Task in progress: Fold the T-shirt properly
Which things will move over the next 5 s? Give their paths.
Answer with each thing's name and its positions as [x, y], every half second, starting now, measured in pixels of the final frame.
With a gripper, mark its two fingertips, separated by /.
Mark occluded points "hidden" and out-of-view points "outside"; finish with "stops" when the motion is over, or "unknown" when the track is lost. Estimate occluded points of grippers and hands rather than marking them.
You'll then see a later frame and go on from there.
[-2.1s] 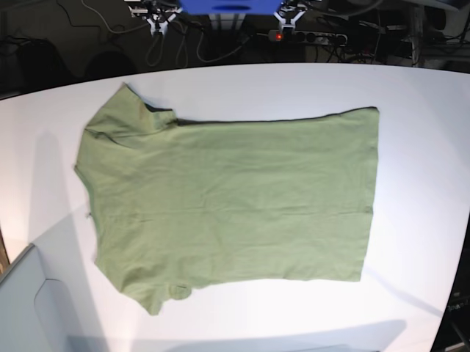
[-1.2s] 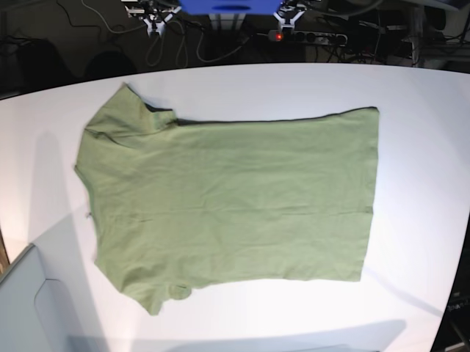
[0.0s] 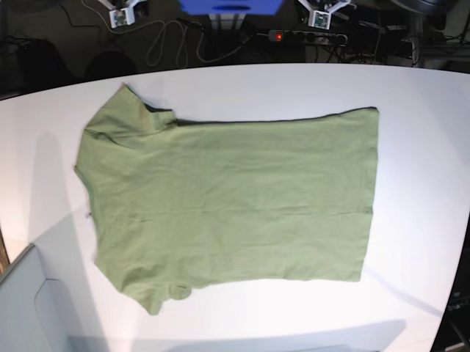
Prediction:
robot's left gripper: [312, 22]/[312, 22] [317, 56]/[317, 56] [335, 74]/[335, 74] [375, 100]/[363, 100] [403, 111]/[393, 116] [398, 100]/[386, 107] [397, 102]/[385, 110] [385, 107]/[384, 108] stops
robot's right gripper: [136, 18]/[136, 18] [124, 47]/[124, 47] [135, 56]/[134, 56] [146, 71]/[127, 76] [146, 75]/[125, 80] [144, 75]/[123, 80] [144, 75]/[122, 80] [144, 75]/[122, 80] [132, 101]/[105, 106] [128, 95]/[103, 99] [126, 99]/[104, 102]

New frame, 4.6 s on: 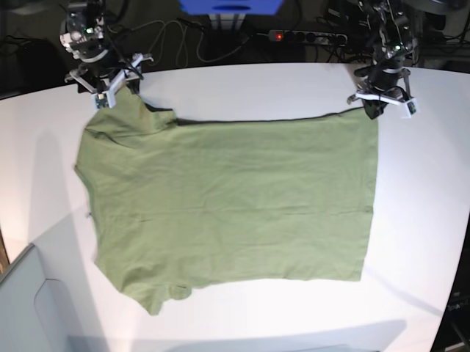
green T-shirt: [222, 199] [222, 198] [222, 196] [223, 190] [224, 183] [226, 192] [226, 201] stops
robot's left gripper: [384, 106]/[384, 107] [385, 106]/[384, 106] [384, 106]/[384, 107] [389, 101]/[388, 101] [400, 98]/[399, 99] [404, 123]/[403, 124] [396, 149]/[395, 150] [388, 156]/[387, 157] [392, 171]/[392, 172] [392, 174]/[391, 174] [401, 169]/[391, 176]
robot's right gripper: [127, 96]/[103, 100] [125, 102]/[104, 104] [114, 103]/[113, 103] [100, 102]/[99, 102] [95, 104]/[94, 104] [93, 149]/[92, 149] [94, 169]/[93, 169] [103, 180]/[102, 180] [102, 180]/[101, 180] [103, 178]/[101, 178] [110, 175]/[85, 180]

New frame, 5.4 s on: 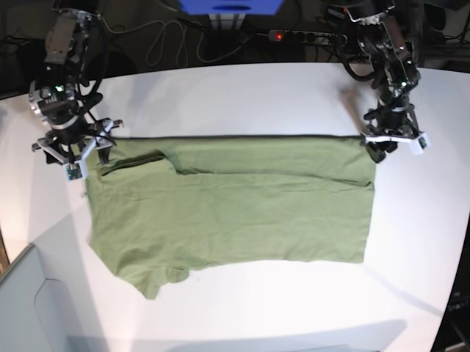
green T-shirt: [226, 203] [226, 203] [225, 201] [223, 200] [221, 193] [220, 179] [220, 162] [221, 147] [221, 142] stops
robot's left gripper: [400, 148]/[390, 157] [388, 146]/[374, 156] [378, 147]/[377, 147] [377, 144]/[376, 144] [382, 148]/[381, 149] [378, 134]/[377, 134] [378, 100]/[377, 100] [379, 86]/[378, 87] [382, 84]/[381, 84] [395, 86]/[374, 95] [421, 131]/[400, 144]
robot's right gripper: [98, 167]/[72, 171] [83, 163]/[57, 166] [83, 154]/[60, 155] [87, 147]/[82, 148] [66, 175]/[64, 176] [67, 150]/[65, 151] [70, 117]/[68, 118] [72, 101]/[69, 102] [74, 93]/[68, 95] [74, 105]/[48, 114] [86, 161]/[58, 170]

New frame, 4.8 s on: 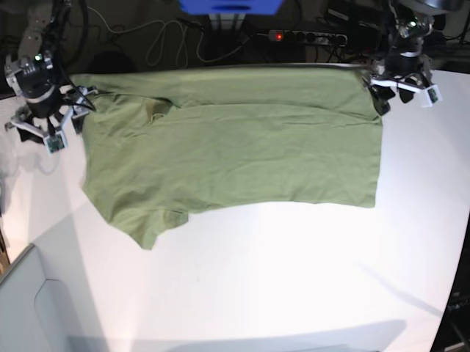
robot's left gripper: [414, 99]/[393, 110] [419, 159]/[400, 173] [405, 165]/[389, 181] [402, 180]/[383, 193] [398, 185]/[379, 198] [396, 195]/[378, 208] [387, 201]/[378, 206] [383, 202]/[382, 202] [383, 198]/[382, 199] [384, 197]/[383, 197] [386, 195]/[385, 195]
robot's right gripper: [72, 137]/[45, 145] [96, 177]/[69, 186] [102, 181]/[75, 190] [103, 181]/[75, 191] [102, 183]/[74, 192] [101, 184]/[74, 193] [100, 191]/[72, 200] [104, 203]/[77, 210] [141, 241]/[118, 246] [141, 234]/[122, 237] [133, 238]/[132, 238]

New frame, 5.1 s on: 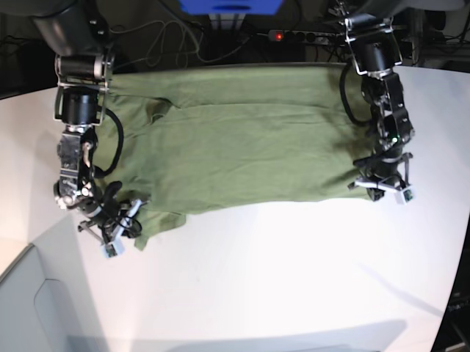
green T-shirt: [222, 141] [222, 139] [224, 132] [224, 127] [223, 123] [223, 122] [223, 122] [223, 121] stops
robot's left gripper: [387, 196]/[386, 196] [391, 194]/[391, 195] [389, 180]/[388, 181] [385, 165]/[385, 166] [385, 164]/[385, 164] [385, 163]/[384, 163] [385, 163]/[384, 163] [385, 161]/[384, 162] [388, 157]/[388, 157] [389, 156]/[388, 157] [386, 146]/[385, 146]
robot's right gripper: [132, 237]/[131, 237] [123, 223]/[122, 224] [112, 202]/[111, 203] [104, 183]/[102, 183] [107, 170]/[101, 171] [112, 172]/[90, 179] [113, 175]/[93, 181] [102, 168]/[101, 168] [104, 154]/[103, 155] [93, 153]/[92, 153] [94, 151]/[93, 152]

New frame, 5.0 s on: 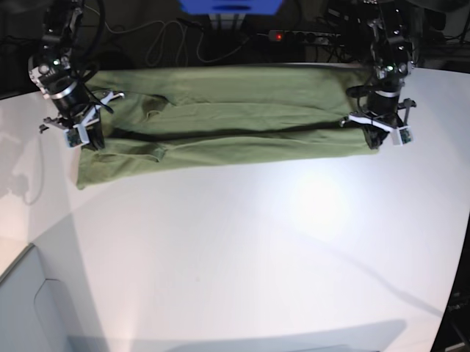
robot's left gripper: [386, 146]/[385, 146] [386, 145]/[385, 146] [392, 143]/[382, 146] [397, 149]/[378, 155] [394, 146]/[376, 153] [383, 150]/[382, 150] [383, 135]/[382, 136] [391, 120]/[371, 125] [421, 128]/[401, 137] [398, 112]/[379, 121] [398, 111]/[379, 120]
robot's right gripper: [94, 151]/[93, 152] [98, 146]/[91, 148] [105, 145]/[84, 151] [105, 145]/[84, 152] [106, 146]/[85, 152] [106, 145]/[85, 152] [106, 145]/[85, 152] [106, 145]/[85, 152] [104, 149]/[83, 156] [117, 160]/[94, 169] [153, 150]/[132, 162]

